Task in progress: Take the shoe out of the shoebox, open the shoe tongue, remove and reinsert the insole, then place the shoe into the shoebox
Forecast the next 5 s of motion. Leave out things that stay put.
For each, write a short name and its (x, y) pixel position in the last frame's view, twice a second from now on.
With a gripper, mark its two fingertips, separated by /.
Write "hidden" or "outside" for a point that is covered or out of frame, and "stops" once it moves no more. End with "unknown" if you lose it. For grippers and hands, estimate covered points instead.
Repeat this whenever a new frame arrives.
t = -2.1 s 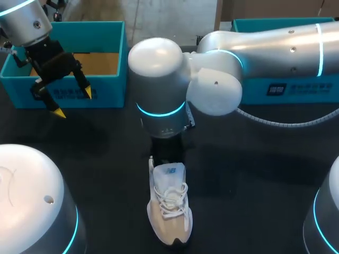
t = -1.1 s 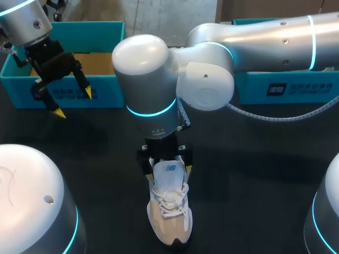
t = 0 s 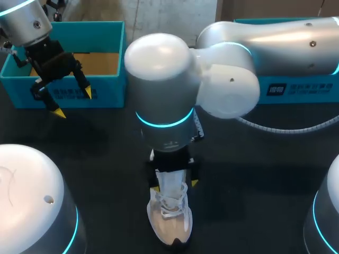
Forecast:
robot's right gripper: (159, 191)/(190, 185) (168, 179)/(176, 178) (166, 174)/(171, 174) (163, 179)/(169, 178) (161, 174)/(168, 172) (159, 156)/(177, 143) (161, 153)/(175, 132) (159, 150)/(165, 125) (161, 153)/(165, 128) (168, 154)/(171, 130) (168, 157)/(170, 134)

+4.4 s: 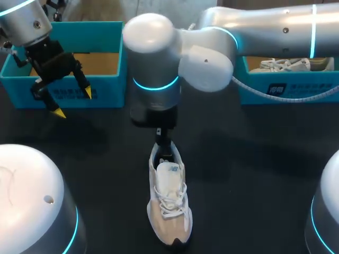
white and beige sneaker: (169, 195) (174, 191) (178, 188) (181, 176) (184, 144) (193, 124) (220, 90) (244, 64) (260, 41) (269, 28) (283, 18)
robot's left gripper: (87, 99)/(65, 116) (87, 99)/(65, 116) (87, 99)/(65, 116) (87, 99)/(65, 116) (87, 99)/(65, 116) (87, 99)/(65, 116) (87, 99)/(65, 116) (87, 99)/(65, 116) (74, 85)/(62, 101) (57, 78)/(57, 91) (47, 76)/(62, 86)
robot's right gripper: (168, 154)/(170, 130) (168, 156)/(170, 133) (168, 155)/(170, 144) (168, 141)/(169, 138) (176, 99)/(177, 96) (179, 90)/(180, 86) (212, 40)/(212, 37) (223, 32)/(224, 29) (248, 3)/outside outside outside

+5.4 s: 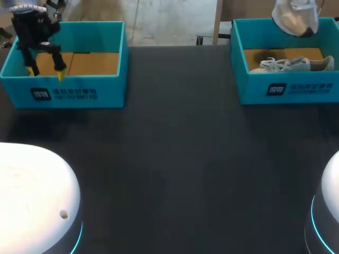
white and beige sneaker: (295, 12) (297, 8) (287, 8) (274, 5) (275, 2) (286, 2) (289, 3) (292, 5) (294, 7) (293, 10) (293, 17)
robot's left gripper: (39, 75)/(61, 79) (29, 79)/(57, 76) (28, 80)/(57, 75) (28, 80)/(58, 74) (29, 75)/(58, 70) (18, 61)/(48, 61) (17, 60)/(47, 59) (16, 57)/(47, 56) stops
robot's right gripper: outside outside outside outside outside outside outside outside (336, 1)/outside (334, 9)/(337, 9) (333, 17)/(337, 17)

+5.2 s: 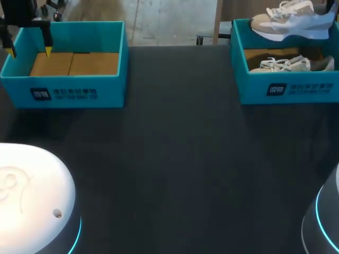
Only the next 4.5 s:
white and beige sneaker: (294, 21) (298, 33) (295, 34) (293, 38) (291, 44) (288, 48) (287, 50) stops
robot's right gripper: (332, 21)/(336, 21) (335, 34)/(338, 34) (332, 34)/(336, 34) (329, 38)/(333, 38) (328, 44)/(332, 44) (325, 49)/(328, 49) (323, 52)/(326, 52) (318, 50)/(330, 50) (312, 37)/(337, 38) (311, 23)/(338, 24)

